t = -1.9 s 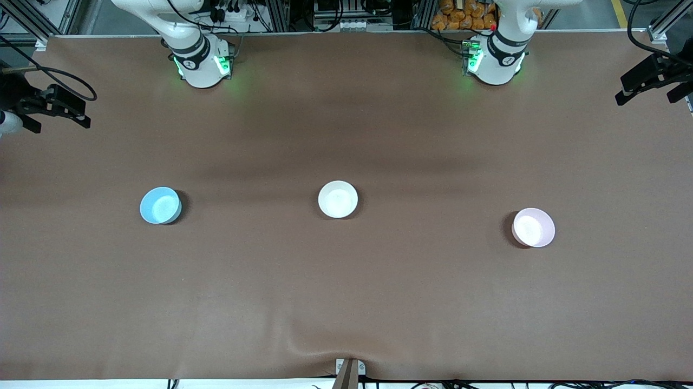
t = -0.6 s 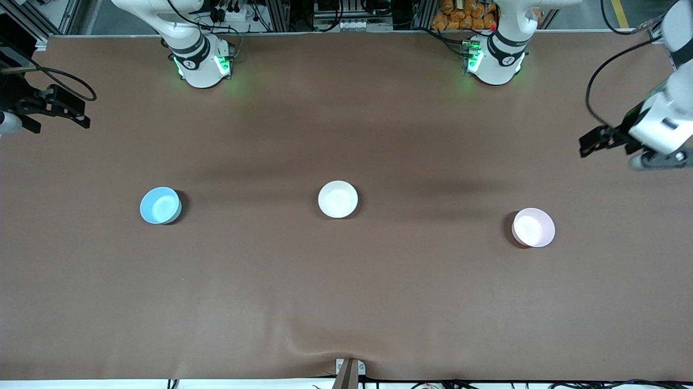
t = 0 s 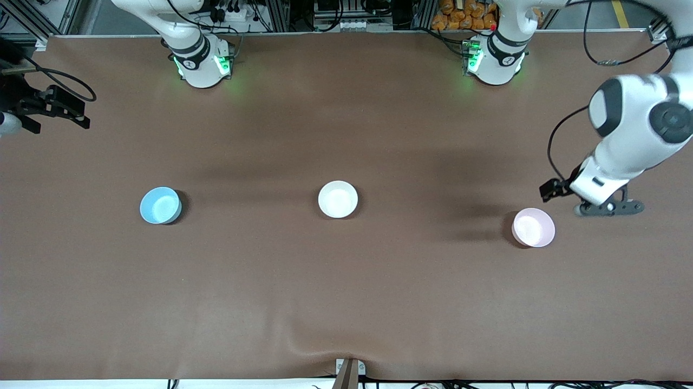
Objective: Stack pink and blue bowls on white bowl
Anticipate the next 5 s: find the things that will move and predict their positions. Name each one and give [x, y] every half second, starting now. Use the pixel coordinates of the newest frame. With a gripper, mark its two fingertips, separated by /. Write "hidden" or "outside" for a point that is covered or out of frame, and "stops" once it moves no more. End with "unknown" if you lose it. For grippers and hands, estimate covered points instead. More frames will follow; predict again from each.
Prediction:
pink bowl: [533, 227] [533, 227] [533, 227] [533, 227] [500, 237] [450, 236] [384, 220] [350, 205] [337, 196] stops
robot's left gripper: [546, 199]/[581, 198] [542, 228]/[573, 225] [542, 232]/[570, 229] [543, 231]/[553, 230] [528, 238]/[529, 238] [468, 242]/[469, 242] [399, 224]/[400, 224] [346, 203]/[347, 203] [354, 197]/[355, 197] [352, 194]/[353, 194] [348, 196]/[359, 196]

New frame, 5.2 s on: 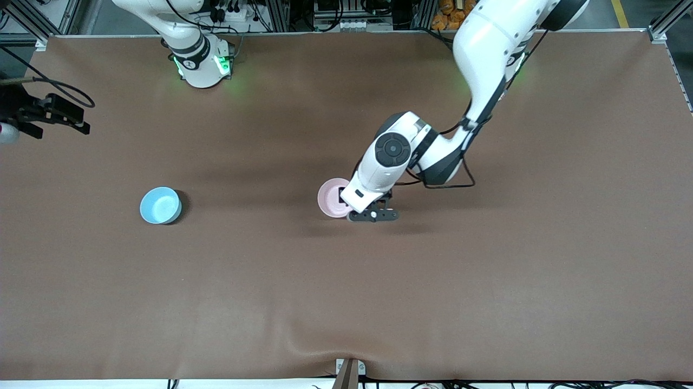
blue bowl: [160, 205] [160, 205] [160, 205] [160, 205] [160, 205] [162, 204] [166, 202] [170, 200] [223, 194] [293, 188] [322, 194]
robot's left gripper: [347, 203]/[368, 202] [422, 202]/[459, 195] [506, 175]/[548, 166] [552, 153]/[594, 144] [575, 135]/[618, 127] [585, 123]/[628, 115] stops
robot's right gripper: [44, 134]/[87, 130] [45, 160]/[84, 160] [65, 184]/[98, 186] [106, 198]/[133, 200] [123, 203]/[142, 204] [131, 204]/[144, 205] [141, 204]/[143, 204] [150, 197]/[151, 197] [200, 186]/[201, 186] [277, 178]/[277, 178] [312, 183]/[313, 184]

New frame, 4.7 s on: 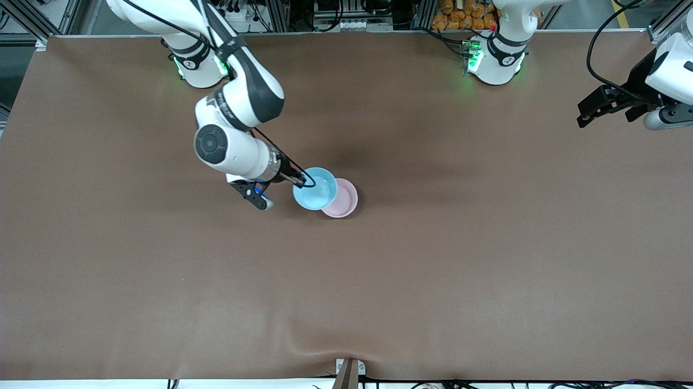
blue bowl: [315, 188] [327, 197] [336, 195] stops
robot's left gripper: [581, 124]/[625, 118] [580, 124]/[624, 118] [581, 123]/[626, 118] [574, 123]/[619, 119] [572, 126]/[617, 122] [572, 126]/[617, 122] [572, 126]/[616, 122] [567, 125]/[611, 122] [568, 126]/[613, 122] stops
robot's right gripper: [301, 176]/[301, 177] [314, 185]/[315, 185] [323, 181]/[323, 182] [322, 184]/[323, 185] [317, 181]/[331, 194] [279, 187]/[306, 204] [185, 204]/[219, 213] [78, 163]/[120, 163] [70, 128]/[115, 127] [71, 129]/[117, 124] [53, 129]/[101, 125]

